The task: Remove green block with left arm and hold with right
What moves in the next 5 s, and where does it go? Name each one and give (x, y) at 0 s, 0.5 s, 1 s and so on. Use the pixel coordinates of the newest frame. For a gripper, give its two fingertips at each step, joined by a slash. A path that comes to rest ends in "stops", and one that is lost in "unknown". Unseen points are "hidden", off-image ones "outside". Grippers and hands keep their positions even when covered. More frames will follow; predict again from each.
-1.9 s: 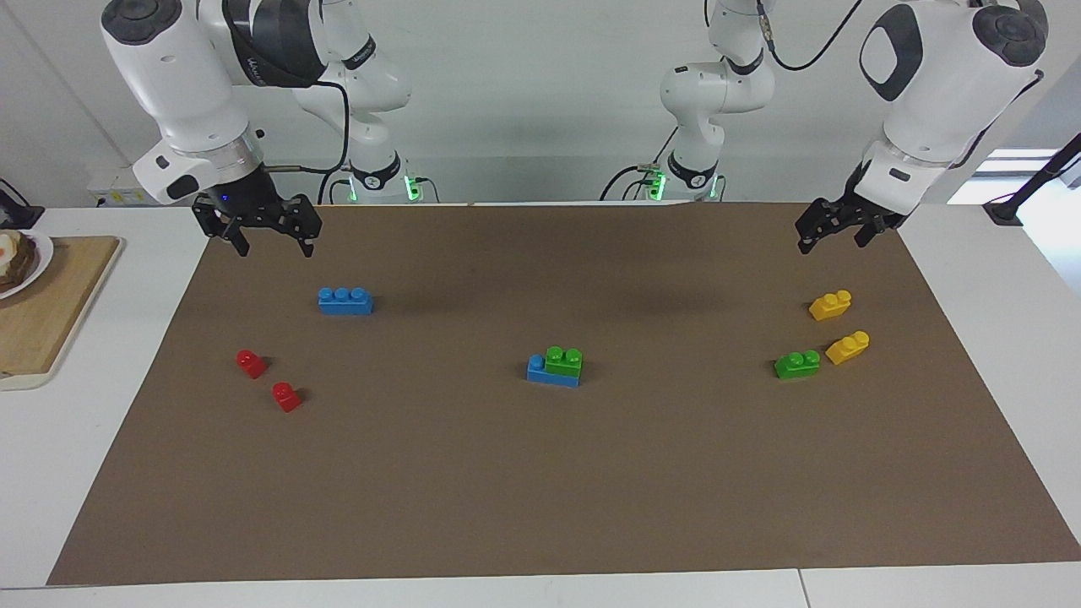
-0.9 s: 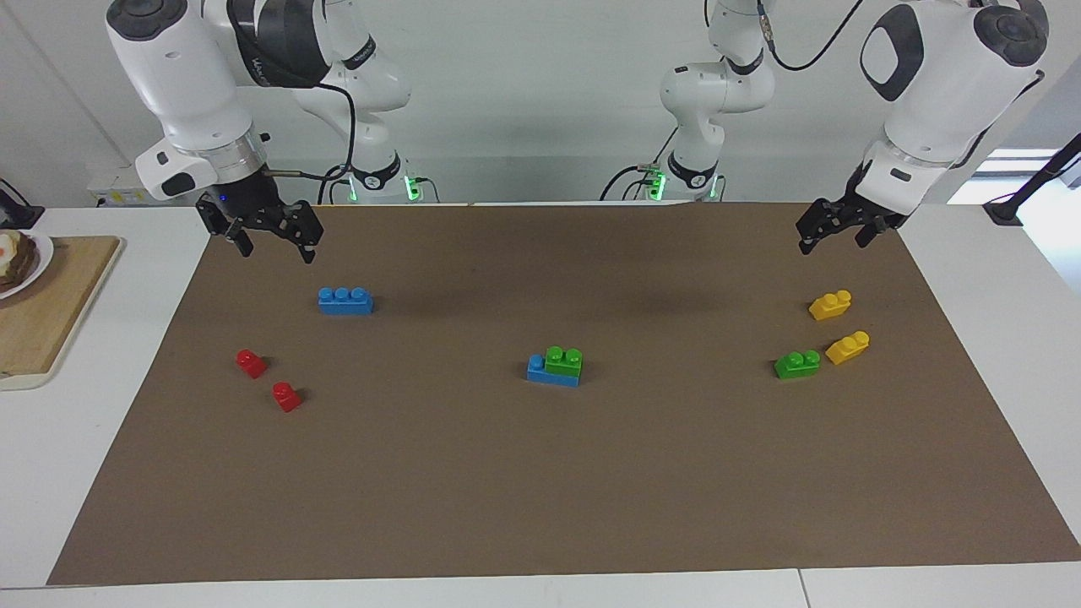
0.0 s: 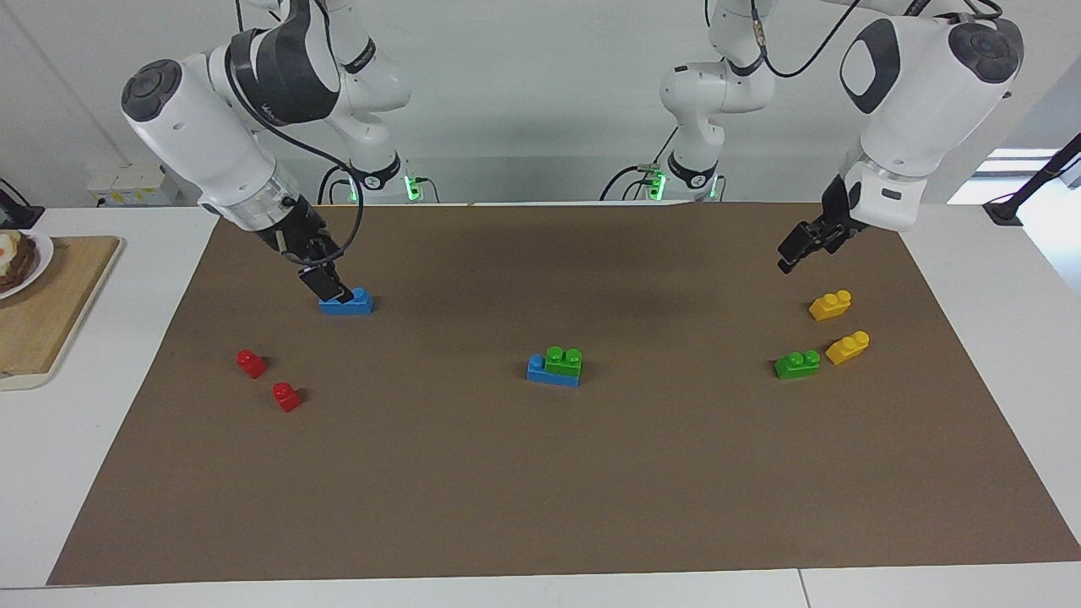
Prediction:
robot's left gripper: (788, 268)/(829, 250) (754, 300)/(779, 267) (701, 318)/(709, 277) (635, 342)/(633, 297) (597, 372)/(588, 327) (577, 381)/(569, 337) (571, 388)/(563, 346) (570, 387)/(563, 346) (570, 385)/(564, 344) (568, 380)/(564, 348) (566, 370)/(564, 355)
robot's right gripper: (339, 259)/(348, 299) (403, 289)/(396, 335) (451, 313)/(445, 357) (478, 322)/(473, 365) (499, 331)/(493, 373) (509, 336)/(503, 377) (521, 338)/(515, 379) (535, 346)/(530, 386) (536, 352)/(529, 391) (542, 352)/(537, 388) (544, 364)/(542, 382)

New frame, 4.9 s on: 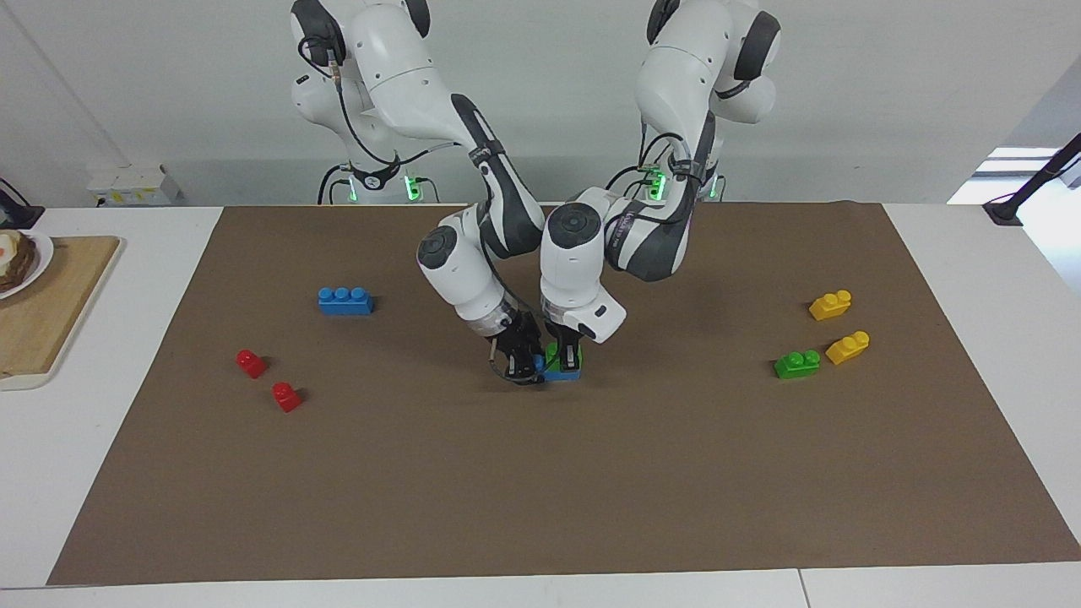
green toy block: (564, 358) (578, 347) (632, 323) (699, 291) (749, 283) (768, 286) (763, 291) stops
long blue toy block: (554, 368) (557, 368) (557, 369) (502, 378) (399, 385) (359, 372) (358, 369) (357, 377) stops
robot's left gripper: (566, 372)/(564, 357) (576, 362)/(576, 346) (630, 341)/(637, 327) (689, 293)/(704, 286) (746, 283)/(762, 282) (754, 289)/(770, 288) (751, 295)/(766, 294) (746, 298)/(762, 296) (740, 296)/(780, 293) (771, 271)/(817, 269) (781, 258)/(828, 257)
robot's right gripper: (544, 360)/(541, 384) (545, 365)/(543, 380) (546, 367)/(544, 382) (496, 377)/(495, 395) (377, 389)/(374, 407) (349, 373)/(347, 390) (353, 366)/(350, 383) (349, 376)/(344, 392) (353, 377)/(348, 393) (357, 368)/(349, 397) (351, 350)/(340, 393)

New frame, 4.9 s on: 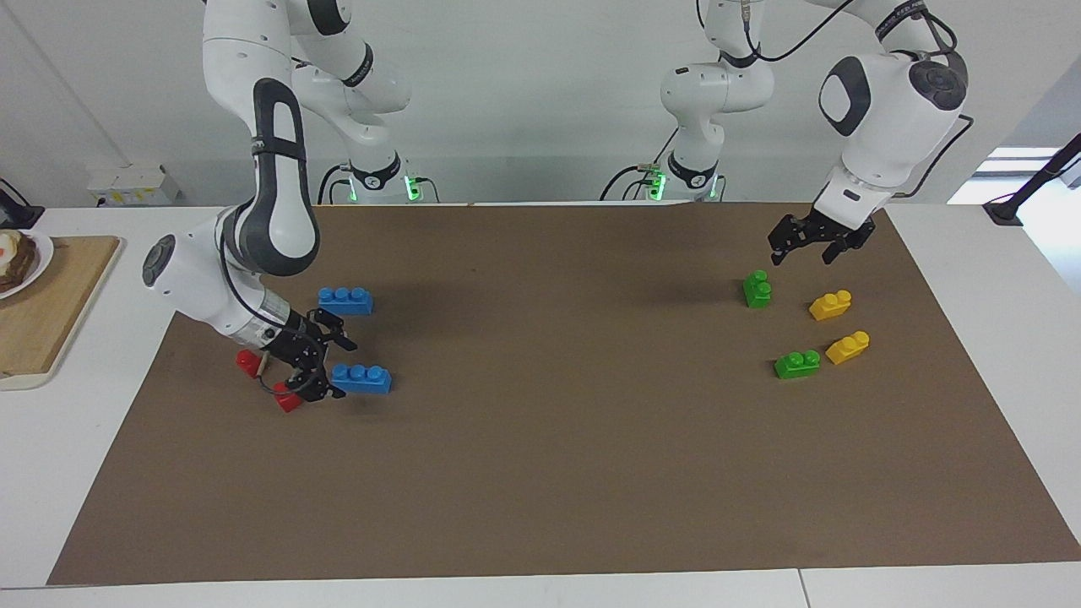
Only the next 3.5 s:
robot's left gripper: (778, 263)/(825, 261) (808, 249)/(860, 248) (810, 251)/(864, 250) (810, 236)/(866, 235) (811, 240)/(869, 240) (809, 248)/(864, 245) stops
robot's right gripper: (354, 353)/(344, 395) (307, 329)/(303, 372) (252, 286)/(285, 309) (228, 249)/(283, 252) (222, 239)/(283, 239) (216, 238)/(277, 239) stops

